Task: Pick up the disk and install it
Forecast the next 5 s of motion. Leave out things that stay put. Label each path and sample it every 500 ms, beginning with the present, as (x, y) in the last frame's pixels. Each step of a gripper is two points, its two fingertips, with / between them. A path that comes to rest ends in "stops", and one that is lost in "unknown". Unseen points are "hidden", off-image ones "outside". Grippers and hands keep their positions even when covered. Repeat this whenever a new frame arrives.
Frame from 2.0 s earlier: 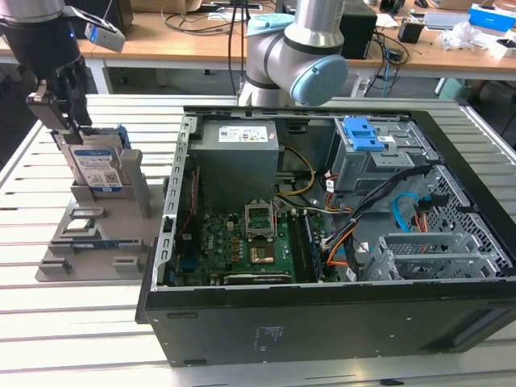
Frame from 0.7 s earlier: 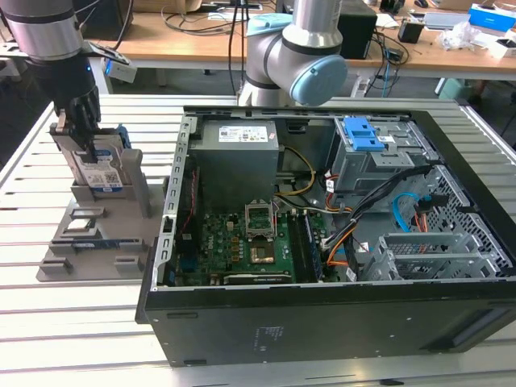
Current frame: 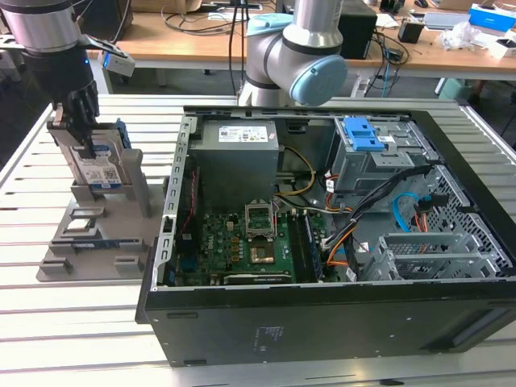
hard disk in blue caddy: (95, 157) (95, 157) (95, 157) (95, 157) (93, 153) (91, 148) (89, 142) (86, 137) (84, 133) (82, 128) (80, 123)
black robot gripper: (88, 158)/(90, 148) (88, 158)/(90, 148) (88, 158)/(90, 148) (88, 158)/(90, 148) (86, 154)/(89, 144) (83, 149)/(86, 139) (80, 142)/(83, 133) (78, 136)/(81, 127) (75, 131)/(79, 122) (73, 126)/(77, 117) (71, 120)/(75, 111)

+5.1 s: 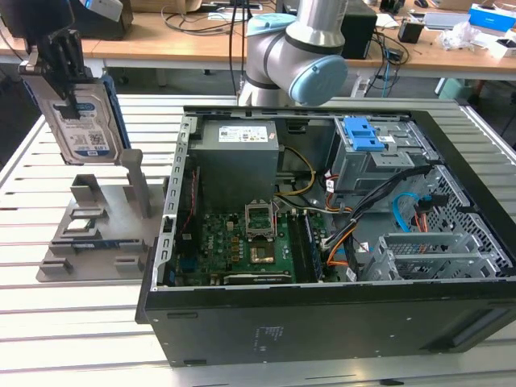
hard disk in blue caddy: (80, 122) (78, 117) (76, 112) (74, 106) (72, 101) (70, 97) (69, 93) (67, 88) (65, 82) (63, 76) (61, 69)
black robot gripper: (71, 119)/(74, 110) (69, 114)/(72, 105) (66, 108)/(69, 100) (64, 103)/(68, 94) (62, 98)/(66, 89) (60, 92)/(64, 84) (58, 88)/(62, 80) (56, 83)/(60, 75) (54, 77)/(58, 69) (51, 70)/(55, 62) (48, 64)/(52, 56)

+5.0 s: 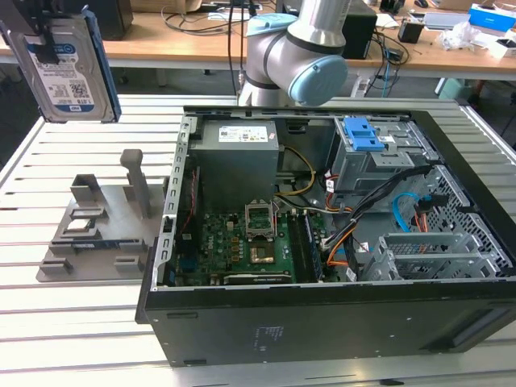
hard disk in blue caddy: (61, 69) (59, 63) (57, 56) (55, 50) (52, 43) (49, 34) (45, 23) (44, 18) (42, 13) (41, 8) (39, 4)
black robot gripper: (48, 64)/(52, 56) (45, 57)/(50, 49) (42, 50)/(47, 42) (40, 43)/(44, 35) (36, 35)/(41, 27) (32, 24)/(37, 17) (27, 11)/(33, 5) outside outside outside outside

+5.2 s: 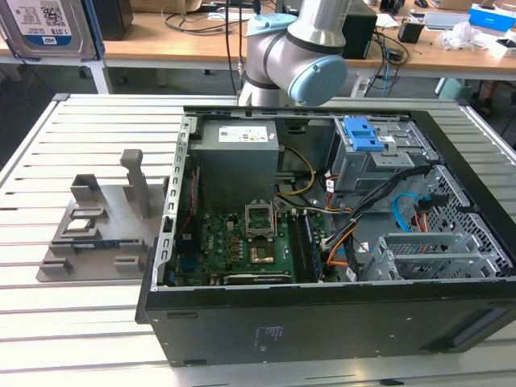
hard disk in blue caddy: (39, 2) (55, 2) (71, 2) (88, 2) (106, 2) (127, 3) (148, 3) (163, 3) (179, 3) (191, 3) (203, 3)

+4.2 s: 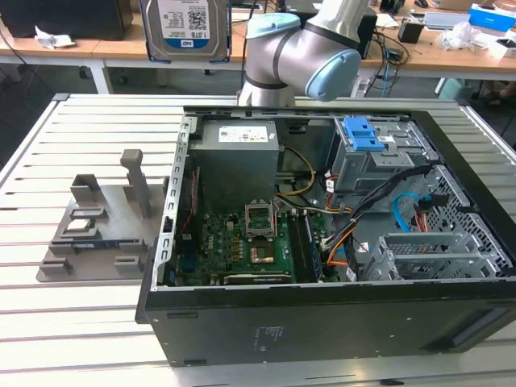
hard disk in blue caddy: (185, 3) (195, 3) (210, 3) (227, 3) (243, 3) (253, 5) (258, 7) (266, 22) (274, 35) (283, 47) (298, 54)
black robot gripper: outside outside outside outside outside outside outside outside (268, 22)/(268, 15) (277, 34)/(277, 26) (293, 46)/(291, 37)

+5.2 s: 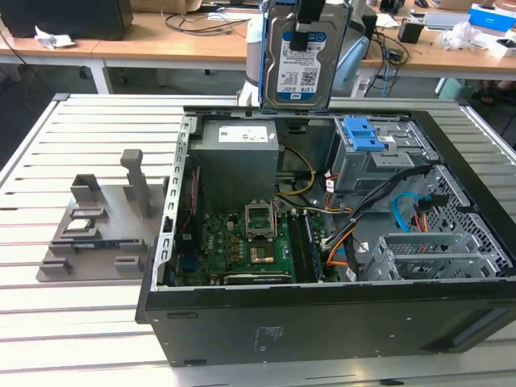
hard disk in blue caddy: (303, 56) (307, 60) (309, 64) (310, 68) (312, 71) (314, 76) (316, 83) (319, 92) (323, 101) (326, 109) (329, 117)
black robot gripper: (298, 51)/(297, 42) (302, 55)/(300, 46) (305, 60)/(303, 50) (306, 63)/(305, 53) (308, 67)/(306, 57) (310, 72)/(308, 61) (312, 79)/(311, 68) (315, 88)/(313, 77) (319, 97)/(316, 85) (322, 106)/(319, 94) (325, 115)/(322, 102)

